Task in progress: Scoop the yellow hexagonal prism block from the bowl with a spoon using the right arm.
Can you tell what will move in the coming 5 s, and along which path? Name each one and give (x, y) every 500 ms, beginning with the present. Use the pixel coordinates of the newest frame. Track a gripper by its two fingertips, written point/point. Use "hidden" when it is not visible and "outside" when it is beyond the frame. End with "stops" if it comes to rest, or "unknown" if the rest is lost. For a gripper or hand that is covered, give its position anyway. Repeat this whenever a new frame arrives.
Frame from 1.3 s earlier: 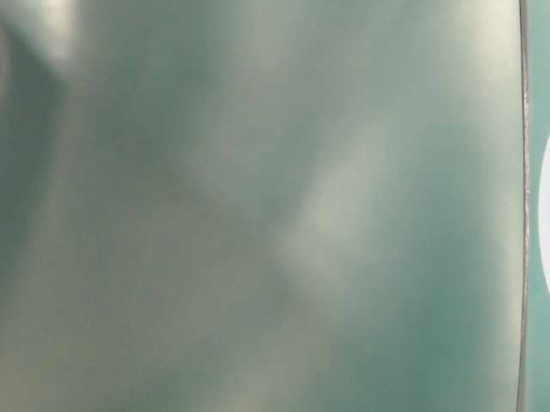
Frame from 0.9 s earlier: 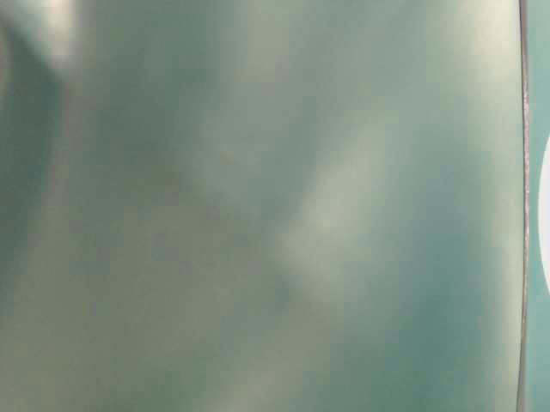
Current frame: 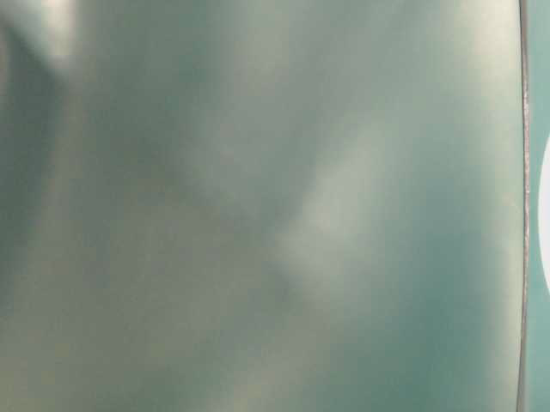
red plastic spoon: hidden hidden hidden hidden hidden hidden hidden hidden (512, 98) (499, 83) (511, 76)
robot's right gripper: outside outside outside outside outside outside outside outside (466, 13)/(468, 35) (486, 90)/(485, 92) outside

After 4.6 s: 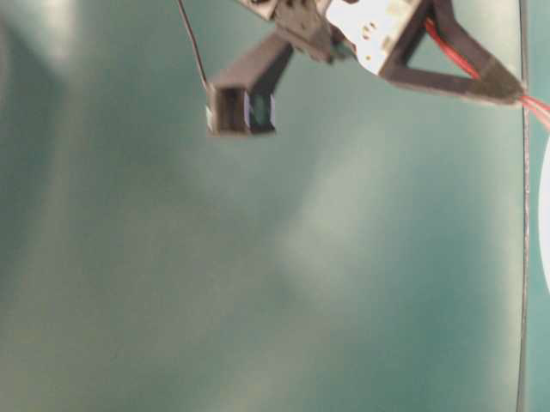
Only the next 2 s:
red plastic spoon: (495, 79) (515, 75) (522, 111) (513, 156) (498, 222)
robot's right gripper: (499, 98)/(497, 100) outside outside (540, 203)/(532, 192) (479, 221)/(477, 209)

